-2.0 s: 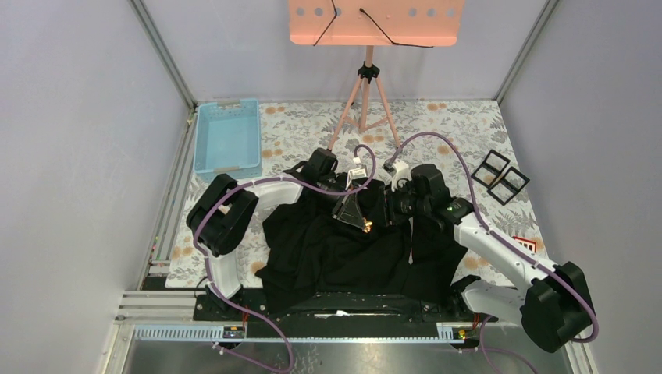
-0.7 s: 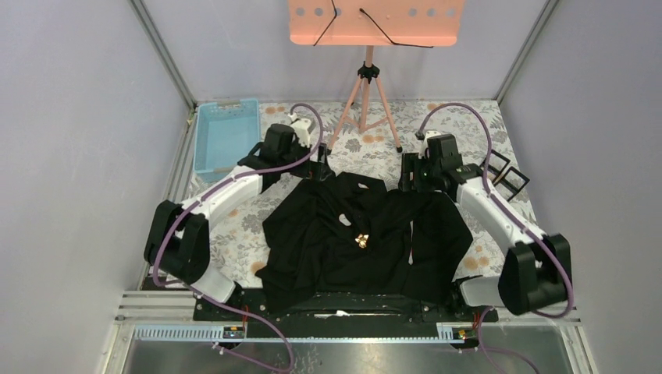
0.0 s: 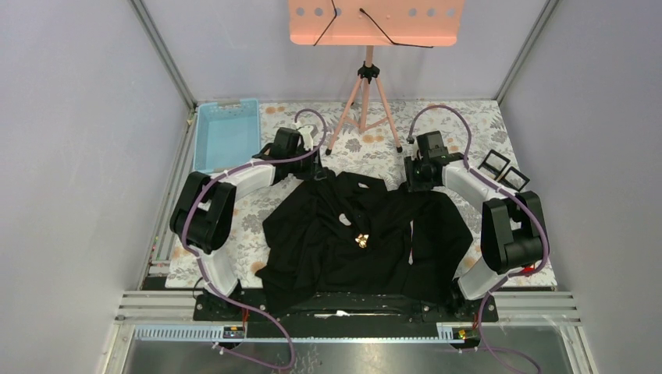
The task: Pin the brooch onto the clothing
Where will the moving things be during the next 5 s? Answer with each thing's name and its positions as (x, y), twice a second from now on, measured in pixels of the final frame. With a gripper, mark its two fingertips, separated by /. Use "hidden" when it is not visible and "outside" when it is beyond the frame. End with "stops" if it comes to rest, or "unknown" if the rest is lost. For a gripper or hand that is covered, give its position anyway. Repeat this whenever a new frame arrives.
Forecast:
black shirt: (362, 242) (363, 230) (365, 205) (366, 194) (358, 212) (354, 219) (354, 219) (354, 219) (360, 219) (376, 219) (375, 222)
gold leaf brooch: (362, 241) (365, 236) (374, 224) (381, 214) (379, 199) (372, 200) (372, 200) (372, 200) (381, 204) (406, 213) (407, 212)
round orange brooch: (344, 219) (339, 212) (326, 200) (322, 190) (336, 179) (336, 184) (336, 184) (336, 184) (345, 186) (368, 193) (370, 193)
robot's left gripper: (320, 175)/(325, 175) (309, 158)/(310, 158) (263, 130)/(263, 131) (239, 137)/(240, 138) (279, 159)/(289, 159) (273, 146)/(300, 148) (334, 221)/(355, 232) (373, 256)/(389, 277) (396, 269)/(406, 290) (407, 290)/(413, 312) (401, 243)/(414, 270)
robot's right gripper: (408, 189)/(414, 188) (424, 162)/(424, 162) (484, 133)/(484, 133) (511, 128)/(511, 128) (420, 139)/(431, 137) (414, 145)/(438, 144) (431, 211)/(461, 219) (430, 232)/(457, 241) (449, 226)/(449, 226) (500, 192)/(503, 193) (472, 187)/(503, 191)

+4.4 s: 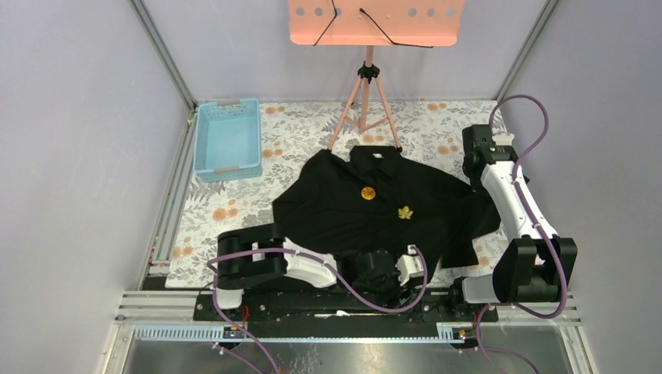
robot's left gripper: (406, 287)/(412, 308) (404, 257)/(415, 285) (299, 192)/(325, 198) (262, 212)/(280, 208) (272, 207)/(287, 202) (279, 198)/(279, 198) (262, 189)/(275, 186) (275, 195)/(293, 191) (286, 197)/(290, 196) (278, 203)/(278, 202) (266, 211)/(266, 211)
robot's right gripper: (498, 195)/(498, 195) (478, 185)/(509, 189) (426, 201)/(451, 208) (411, 202)/(434, 208) (411, 203)/(434, 210) (412, 206)/(436, 212) (413, 215)/(437, 221) stops

